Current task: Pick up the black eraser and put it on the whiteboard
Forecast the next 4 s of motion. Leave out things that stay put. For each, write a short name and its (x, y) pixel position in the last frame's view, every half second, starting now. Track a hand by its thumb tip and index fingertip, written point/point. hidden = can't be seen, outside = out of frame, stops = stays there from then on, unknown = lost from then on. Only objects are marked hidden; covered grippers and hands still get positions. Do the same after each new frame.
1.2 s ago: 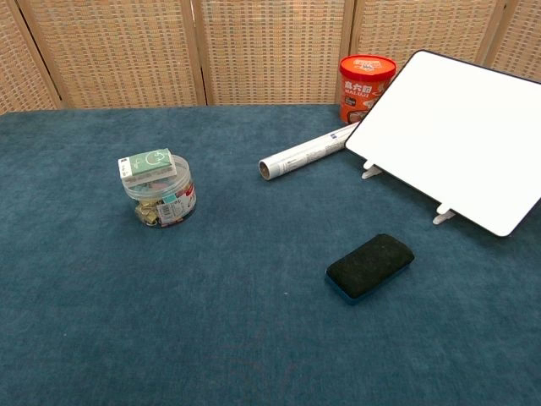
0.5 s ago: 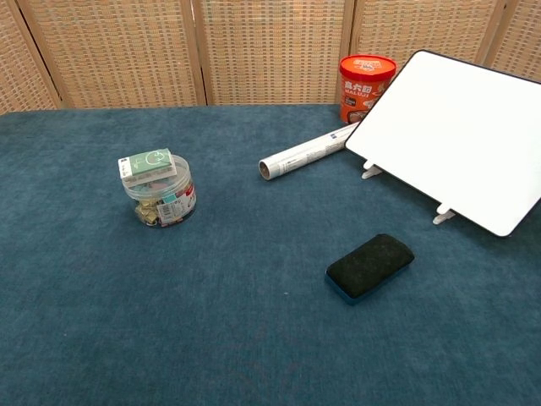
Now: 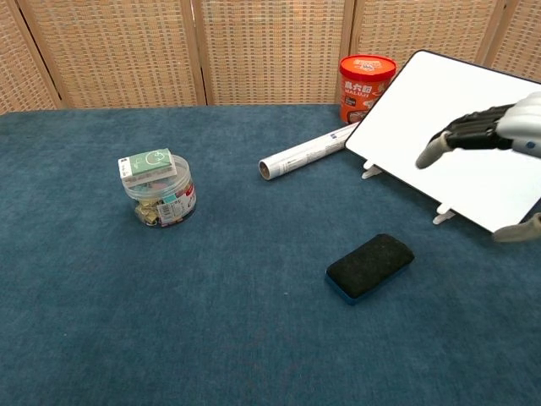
black eraser with blue base: (370, 268) (370, 268) (368, 267) (360, 262) (368, 199) (410, 146) (457, 132) (463, 141) (463, 141)
silver five-fingered robot hand: (495, 236)/(419, 165) (420, 286)/(353, 238) (387, 283)/(333, 245) (370, 277)/(333, 249) (375, 215)/(345, 185) (416, 162)/(390, 131) (464, 146)/(436, 110) (484, 148)/(427, 79) (494, 128)/(440, 37)

